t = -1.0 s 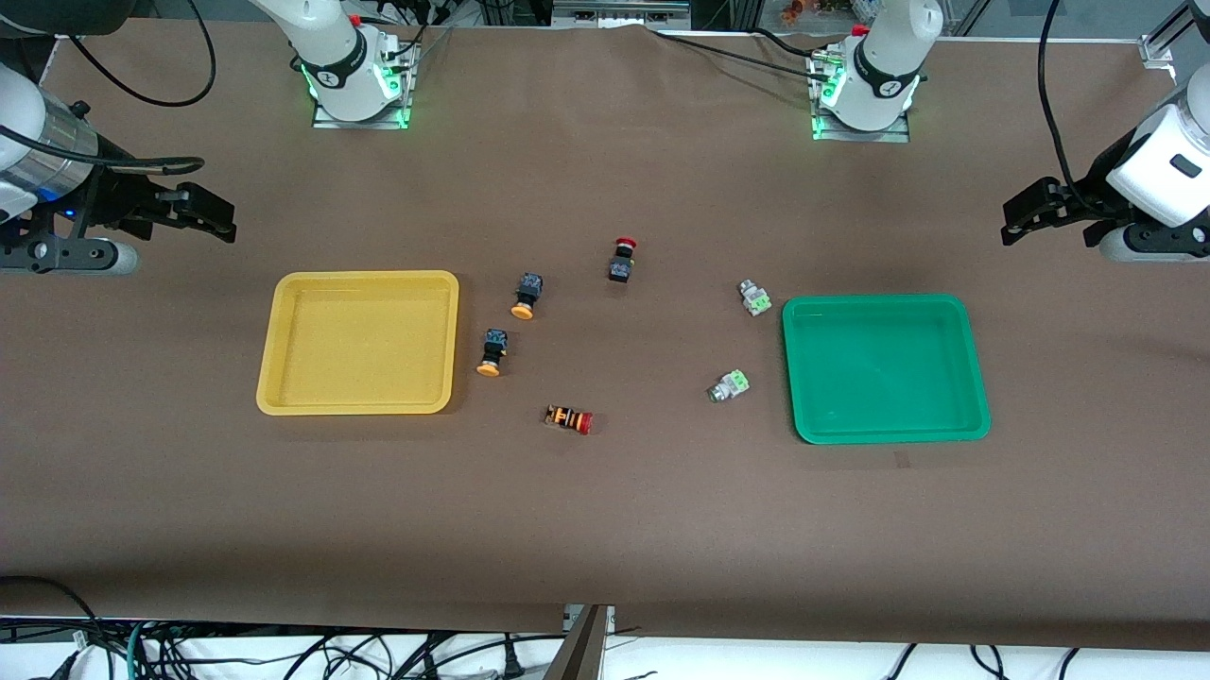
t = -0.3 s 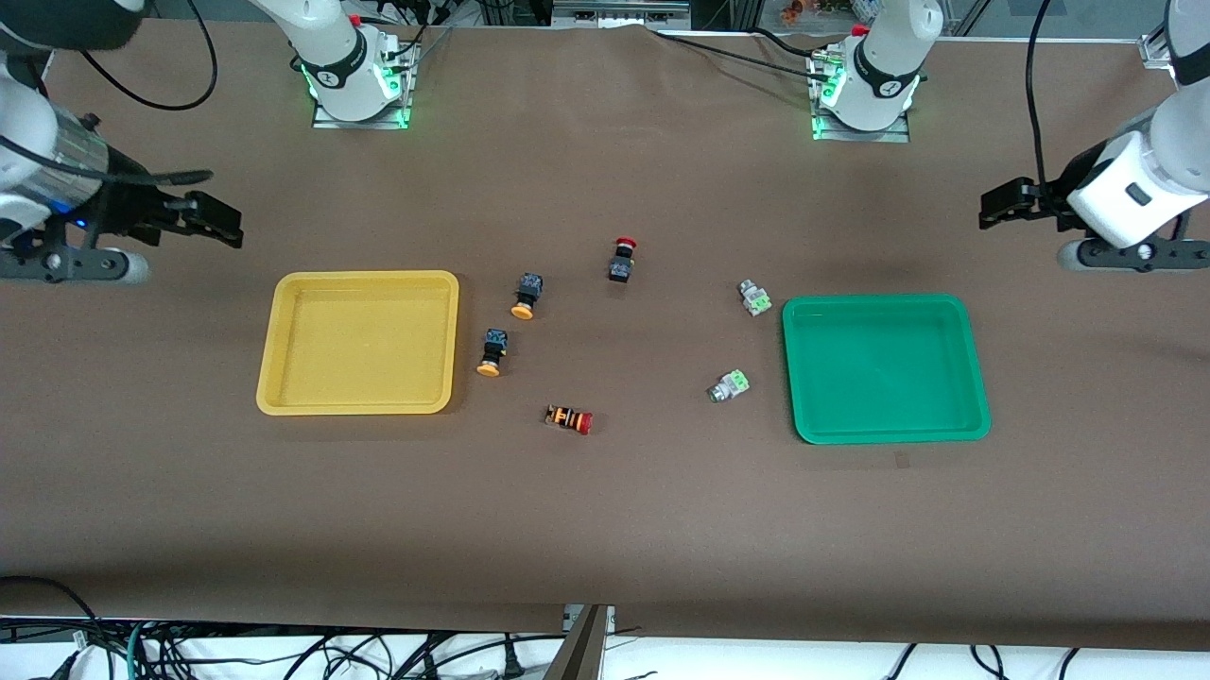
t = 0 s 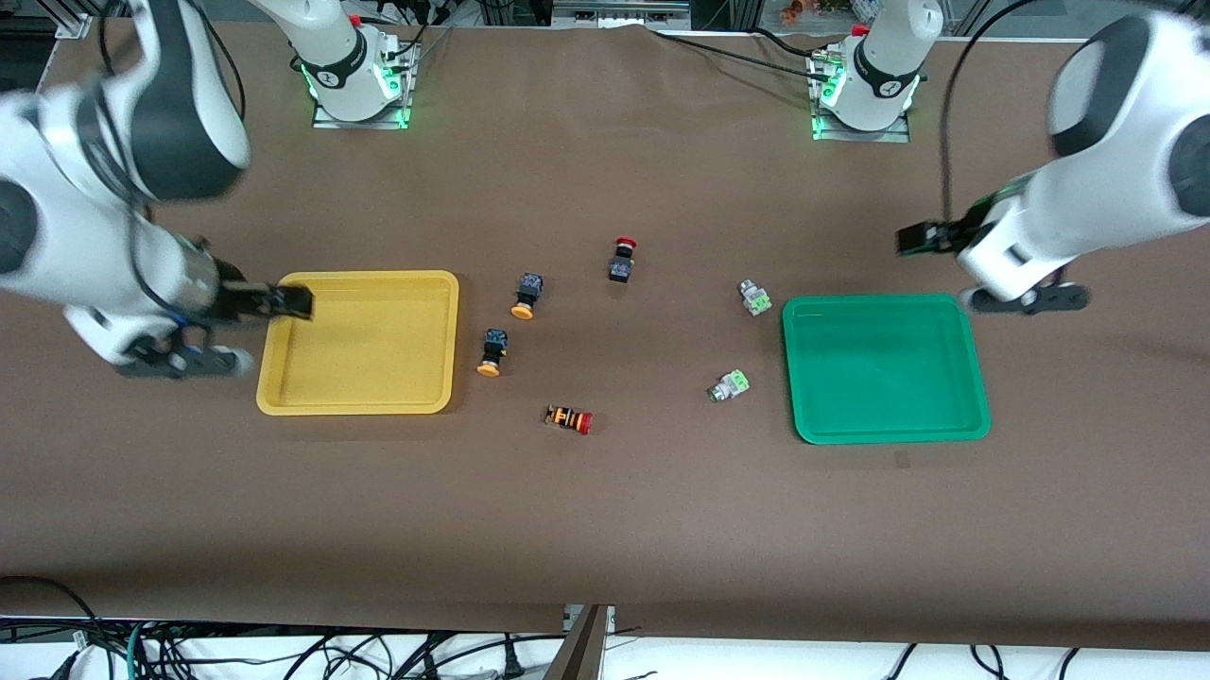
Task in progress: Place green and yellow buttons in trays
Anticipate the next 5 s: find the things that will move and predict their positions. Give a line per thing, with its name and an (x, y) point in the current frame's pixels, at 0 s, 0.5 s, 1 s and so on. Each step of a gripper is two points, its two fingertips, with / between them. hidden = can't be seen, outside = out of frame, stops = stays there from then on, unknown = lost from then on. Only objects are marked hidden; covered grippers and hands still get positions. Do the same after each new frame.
yellow push button: (492, 351) (492, 351) (492, 351) hidden (397, 349) hidden hidden hidden (323, 365) stops
yellow push button: (526, 295) (526, 295) (526, 295) (526, 295) (526, 295) (526, 295) (526, 295) (526, 295) (526, 295) hidden (482, 312)
green push button: (754, 297) (754, 297) hidden hidden hidden hidden hidden (855, 370) (855, 370) (855, 370) hidden
robot's left gripper: (906, 246)/(972, 245) (766, 308)/(819, 296) (720, 300)/(765, 289) (729, 305)/(769, 295) (752, 297)/(773, 292) (842, 332)/(867, 332) (836, 368)/(868, 374) (752, 360)/(803, 379) (712, 365)/(753, 396) (715, 382)/(734, 398) (767, 392)/(787, 406)
robot's right gripper: (240, 310)/(304, 310) (385, 368)/(437, 373) (460, 357)/(508, 370) (491, 355)/(520, 363) (452, 356)/(473, 359) (330, 362)/(351, 360) (322, 368)/(357, 363) (433, 341)/(483, 346) (505, 298)/(551, 310) (521, 287)/(552, 296) (496, 297)/(517, 302)

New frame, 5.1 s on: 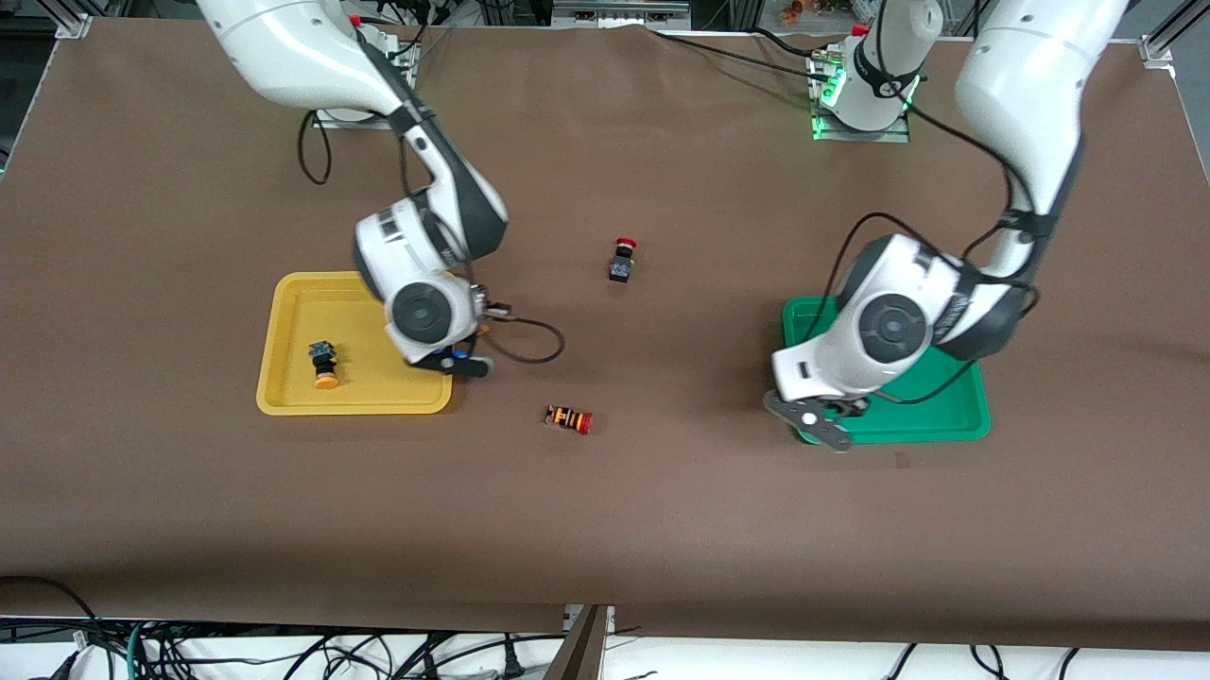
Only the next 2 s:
yellow push button: (482, 312) (386, 337) (393, 344) stops
robot's left gripper: (801, 386)/(823, 400) (893, 366)/(929, 383) (940, 327)/(1007, 351) (1022, 265)/(1107, 277) (1012, 225)/(1091, 232)
robot's right gripper: (465, 304)/(487, 307) (380, 334)/(402, 335) (325, 346)/(380, 349) (228, 277)/(297, 279) (142, 209)/(218, 214)

